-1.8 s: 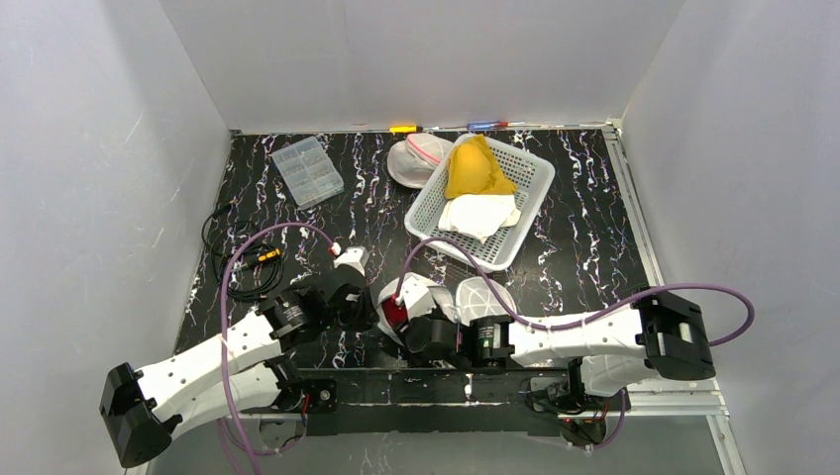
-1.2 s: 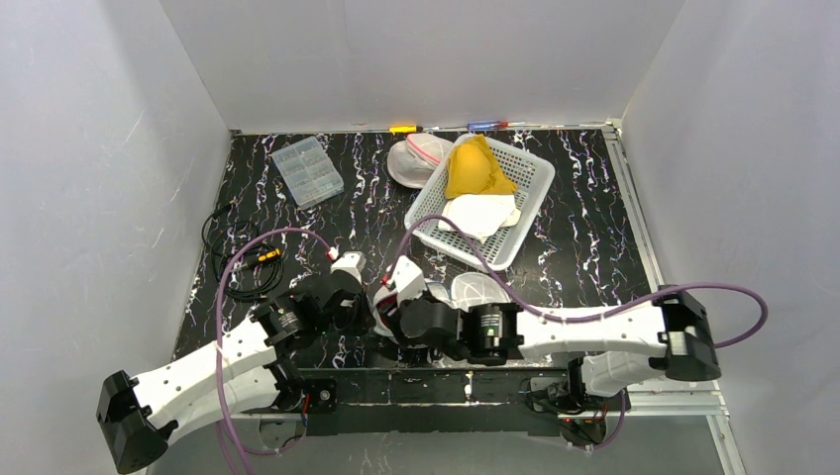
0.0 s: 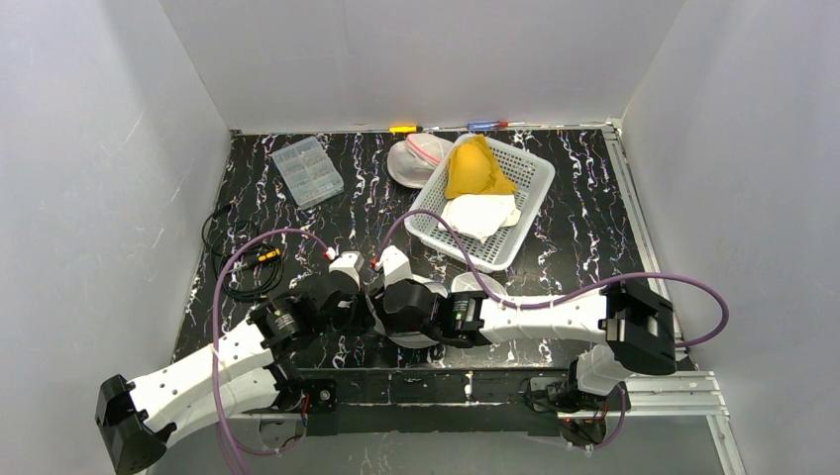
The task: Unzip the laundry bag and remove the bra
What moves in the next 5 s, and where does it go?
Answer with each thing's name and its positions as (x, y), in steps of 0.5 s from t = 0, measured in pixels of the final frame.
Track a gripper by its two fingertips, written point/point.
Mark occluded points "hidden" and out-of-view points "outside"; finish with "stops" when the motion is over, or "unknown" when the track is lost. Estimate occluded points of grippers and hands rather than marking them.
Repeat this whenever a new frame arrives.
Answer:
dark red bra: hidden hidden hidden (417, 321) (414, 324) (412, 325) hidden (418, 319) (419, 304) (435, 258) (470, 202)
robot's left gripper: (373, 320)/(374, 320) (373, 320)/(374, 320) (377, 318)/(379, 318) (372, 320)/(374, 320) (373, 321)/(374, 321) (374, 322)/(375, 322) (374, 321)/(376, 321) (375, 318)/(377, 318) (382, 304)/(383, 304) (379, 304)/(381, 304) (364, 302)/(383, 302)
robot's right gripper: (377, 312)/(393, 300) (386, 313)/(388, 311) (398, 311)/(399, 311) (414, 306)/(414, 306) (401, 324)/(422, 311) (388, 333)/(419, 312) (407, 322)/(417, 316) (408, 317)/(408, 317) (410, 319)/(410, 319) (417, 270)/(417, 270) (470, 188)/(470, 188)

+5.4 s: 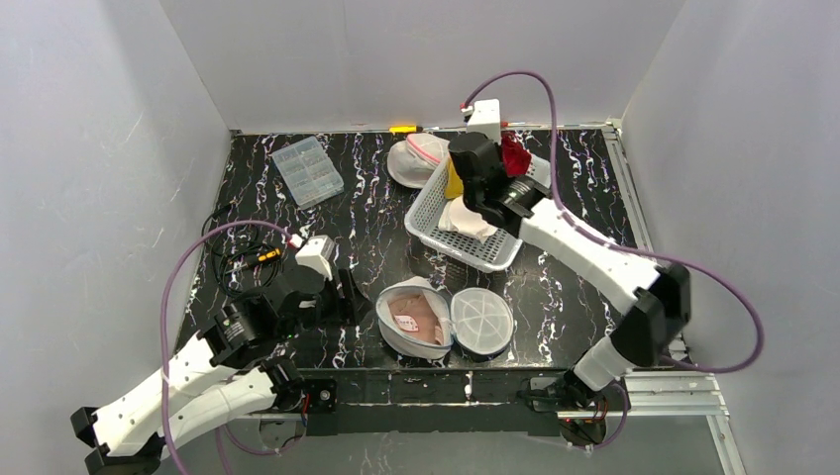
dark red bra: (511, 157) (509, 165) (507, 174) (499, 187) stops
robot's left gripper: (349, 304)/(372, 303) (336, 310)/(358, 308) (336, 315)/(358, 312) (336, 315)/(358, 312) (344, 314)/(365, 311) (346, 314)/(366, 312) (348, 314)/(367, 311) (347, 314)/(366, 312) (351, 303)/(374, 303) (374, 313)/(393, 313) (383, 314)/(384, 314)
robot's right gripper: (484, 158)/(484, 158) (495, 166)/(495, 166) (491, 179)/(491, 179) (471, 177)/(502, 174) (490, 158)/(495, 159) (498, 190)/(498, 190) (490, 201)/(490, 201) (490, 182)/(501, 185) (439, 231)/(461, 224) (448, 311)/(467, 303) (452, 310)/(472, 305)

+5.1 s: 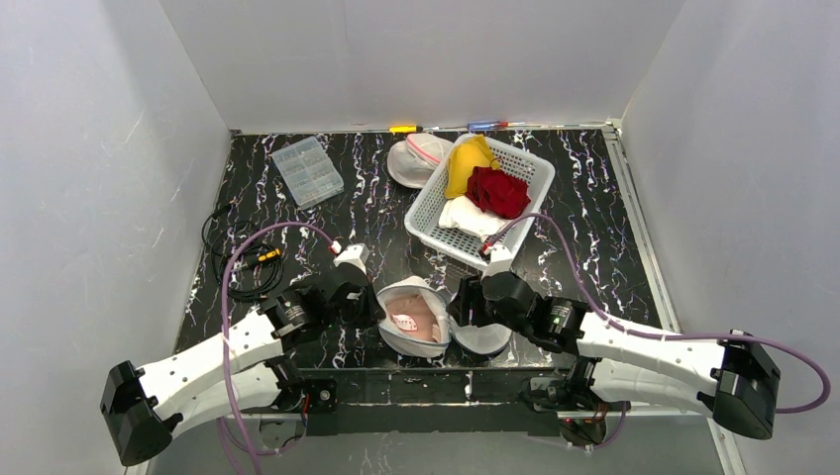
white mesh laundry bag: (444, 320) (444, 320) (444, 320) (441, 320) (430, 299) (438, 306) (440, 309) (439, 311) stops
beige-pink bra: (415, 319) (415, 319) (413, 319) (415, 316) (415, 296) (417, 307) (414, 313) (409, 316) stops
robot's left gripper: (383, 314)/(385, 314) (383, 315)/(385, 315) (382, 315)/(384, 315) (381, 314)/(383, 314) (382, 305)/(384, 305) (381, 321)/(382, 321) (380, 322)/(382, 322) (375, 324)/(376, 324) (371, 328)/(372, 328) stops
robot's right gripper: (447, 307)/(467, 303) (441, 307)/(454, 302) (427, 305)/(449, 295) (448, 319)/(453, 317) (446, 288)/(446, 288) (451, 306)/(461, 299) (426, 313)/(430, 309) (425, 339)/(428, 334) (427, 346)/(438, 330) (398, 333)/(412, 317) (385, 336)/(399, 321)

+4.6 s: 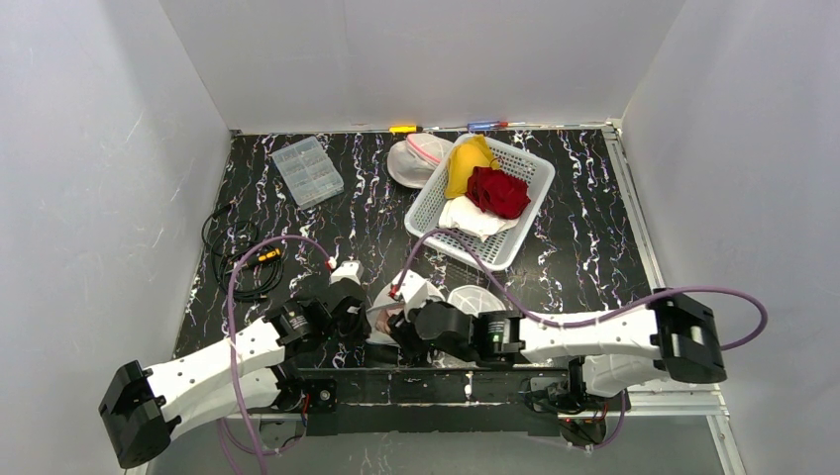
white mesh laundry bag: (437, 316) (434, 314) (434, 314) (435, 315) (435, 319) (436, 322) (438, 331) (443, 337) (445, 332) stops
robot's right gripper: (390, 333)/(405, 317) (383, 336)/(399, 321) (378, 330)/(400, 313) (377, 327)/(401, 311) (380, 323)/(394, 314) (393, 317)/(394, 317) (406, 324)/(406, 324) (411, 315)/(412, 314) (414, 327)/(425, 319) (400, 336)/(421, 321) (410, 334)/(416, 329)

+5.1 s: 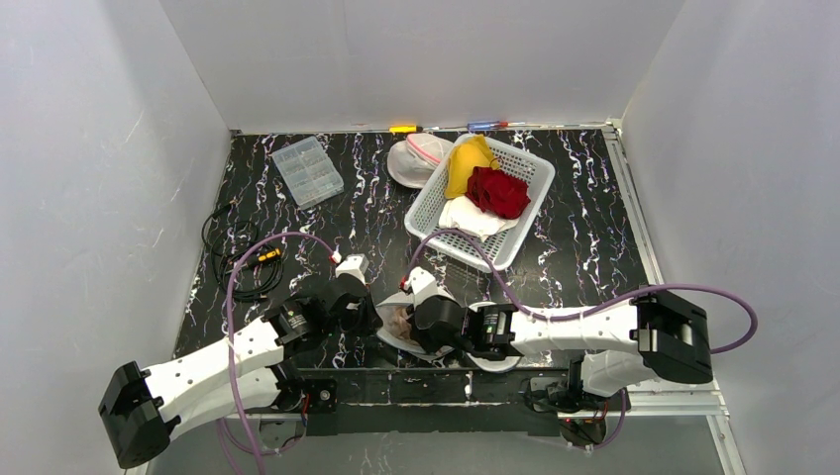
white mesh laundry bag: (446, 329) (447, 331) (445, 325) (437, 312) (424, 302) stops
beige-pink bra: (413, 324) (411, 316) (412, 306) (414, 300) (415, 291) (420, 271) (462, 198) (498, 168) (507, 166) (507, 176) (507, 184)
robot's left gripper: (380, 322)/(382, 321) (384, 313)/(385, 313) (385, 311)/(387, 311) (387, 306)/(389, 306) (390, 301)/(392, 301) (384, 307)/(386, 307) (376, 310)/(383, 310) (353, 314)/(373, 313) (346, 319)/(367, 317) stops
robot's right gripper: (413, 332)/(413, 332) (407, 323)/(407, 323) (415, 301)/(415, 301) (416, 289)/(416, 289) (416, 286)/(416, 286) (418, 270)/(418, 270) (476, 183)/(476, 183) (497, 158)/(497, 158) (495, 164)/(495, 164) (490, 181)/(497, 179) (466, 173)/(498, 169)

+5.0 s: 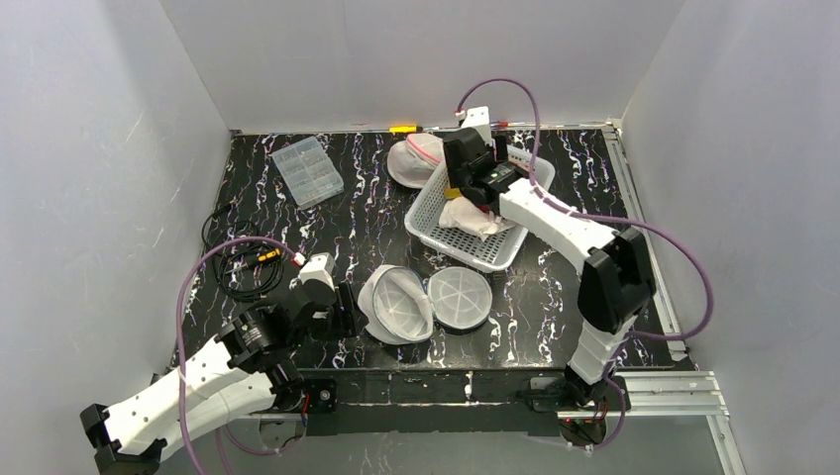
robot's left gripper: (346, 321)/(366, 318) (348, 319)/(366, 317) (352, 313)/(370, 311) (346, 306)/(367, 306) (355, 283)/(376, 287) (369, 289)/(376, 290) (368, 300)/(370, 301) (372, 302)/(374, 302) (369, 301)/(371, 301) (375, 292)/(377, 292) (387, 281)/(389, 281)
robot's right gripper: (466, 172)/(499, 167) (498, 175)/(503, 176) (483, 189)/(487, 190) (479, 160)/(509, 168) (471, 268)/(493, 266) (484, 299)/(510, 301) (481, 300)/(500, 304) (482, 301)/(487, 302) (480, 283)/(480, 283) (479, 232)/(479, 232) (443, 256)/(443, 256)

